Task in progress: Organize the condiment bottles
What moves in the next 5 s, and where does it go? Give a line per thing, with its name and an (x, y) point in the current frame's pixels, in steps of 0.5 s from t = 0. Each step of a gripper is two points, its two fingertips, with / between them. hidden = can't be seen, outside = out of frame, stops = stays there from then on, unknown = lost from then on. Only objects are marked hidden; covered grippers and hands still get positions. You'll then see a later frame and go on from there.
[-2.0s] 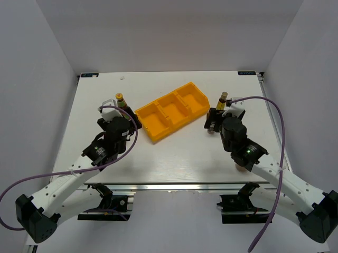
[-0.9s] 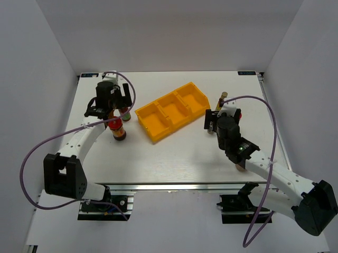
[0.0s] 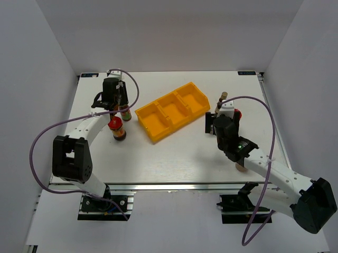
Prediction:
yellow-capped sauce bottle with green label: (124, 109) (123, 109) (130, 97) (148, 106) (148, 112) stops
robot's left gripper: (118, 97)/(125, 97) (118, 97)/(125, 96) (123, 84)/(131, 84) (142, 91)/(149, 92) (143, 99)/(150, 100) (144, 99)/(151, 101) (143, 99)/(150, 101) (138, 94)/(155, 96) (120, 96)/(139, 94) (113, 110)/(131, 105) (113, 110)/(131, 106)
robot's right gripper: (210, 120)/(228, 120) (214, 122)/(232, 122) (215, 123)/(234, 124) (217, 123)/(235, 124) (218, 123)/(236, 124) (217, 122)/(235, 123) (217, 118)/(235, 120) (217, 101)/(235, 104) (218, 96)/(235, 98) (220, 96)/(231, 97) (222, 92)/(228, 92)

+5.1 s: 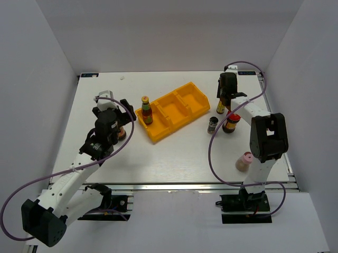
small brown bottle with yellow label: (222, 103) (220, 97) (187, 105) (165, 118) (158, 121) (157, 123) stops
robot's left gripper: (114, 110)/(131, 106) (113, 113)/(130, 108) (109, 118)/(127, 111) (107, 120)/(124, 113) (107, 121)/(124, 114) (108, 124)/(125, 116) (111, 125)/(127, 117) (107, 128)/(123, 119) (107, 129)/(123, 121) (108, 126)/(124, 119) (110, 125)/(123, 120)
robot's right gripper: (222, 92)/(228, 92) (218, 85)/(223, 85) (181, 95)/(186, 92) (155, 111)/(159, 108) (148, 113)/(152, 110) (148, 116)/(152, 112) (144, 115)/(157, 105) (163, 109)/(179, 102) (181, 113)/(199, 109) (187, 113)/(205, 110) (189, 113)/(207, 110)

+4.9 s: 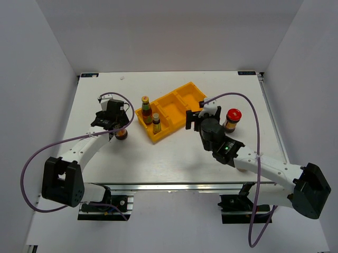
red-lidded sauce jar: (119, 128) (120, 129) (118, 102) (130, 78) (161, 83) (167, 95) (169, 100) stops
robot's left gripper: (110, 125)/(123, 120) (111, 124)/(124, 120) (106, 96)/(121, 93) (119, 70)/(134, 69) (151, 72)/(164, 74) (161, 84)/(173, 86) (162, 92)/(175, 95) (163, 92)/(175, 95) (163, 85)/(178, 88) (152, 76)/(169, 78) (113, 111)/(132, 106)
robot's right gripper: (188, 113)/(206, 111) (190, 113)/(208, 111) (193, 112)/(211, 110) (198, 110)/(217, 109) (203, 110)/(222, 111) (218, 107)/(236, 111) (221, 108)/(239, 113) (223, 109)/(240, 113) (223, 110)/(241, 114) (227, 108)/(244, 113) (227, 110)/(243, 114)

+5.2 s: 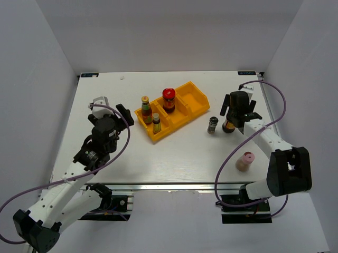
red-lidded sauce jar: (231, 121) (231, 121) (229, 119) (215, 104) (189, 103) (178, 108) (176, 109) stops
robot's left gripper: (110, 116)/(128, 110) (108, 120)/(125, 113) (107, 120)/(124, 113) (110, 121)/(128, 115) (110, 120)/(128, 115) (112, 121)/(129, 115) (113, 121)/(131, 116) (113, 122)/(131, 117) (121, 119)/(138, 116) (134, 116)/(151, 116) (134, 115)/(151, 115)
robot's right gripper: (226, 110)/(243, 114) (227, 113)/(240, 116) (226, 112)/(239, 115) (211, 95)/(225, 95) (181, 99)/(193, 95) (171, 104)/(183, 99) (169, 108)/(181, 103) (167, 97)/(182, 91) (212, 108)/(230, 110) (244, 142)/(260, 152) (243, 155)/(252, 160)

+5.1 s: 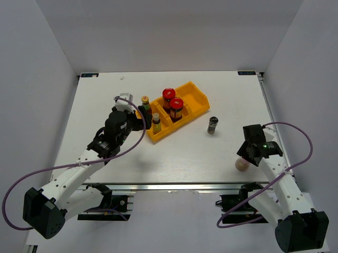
pink-capped spice jar: (245, 162) (240, 143) (227, 92) (194, 83) (188, 88) (188, 94) stops
small black-capped spice shaker: (212, 125) (212, 125) (212, 125) (212, 125) (212, 125) (212, 125) (212, 125) (212, 125) (212, 125) (212, 125) (210, 119)
robot's left gripper: (134, 114)/(151, 115) (134, 115)/(151, 115) (123, 118)/(140, 115) (107, 119)/(122, 111) (108, 120)/(123, 112) (109, 120)/(124, 112) (109, 120)/(124, 112) (110, 119)/(124, 111) (112, 122)/(126, 115) stops
robot's right gripper: (243, 155)/(252, 160) (243, 139)/(253, 144) (225, 87)/(235, 90) (191, 79)/(200, 79) (186, 85)/(194, 84) (184, 92)/(192, 91) (181, 90)/(195, 88) (194, 87)/(210, 86) (204, 119)/(220, 117) (207, 120)/(221, 121) (208, 119)/(216, 119)

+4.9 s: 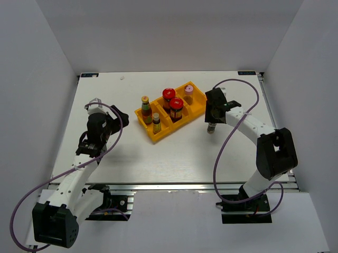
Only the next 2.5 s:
small black-capped spice shaker: (212, 125) (204, 104) (197, 102) stops
robot's right gripper: (209, 120)/(217, 120) (202, 99)/(211, 99) (194, 98)/(201, 98) (189, 98)/(203, 97) (197, 92)/(213, 92) (217, 129)/(233, 134)

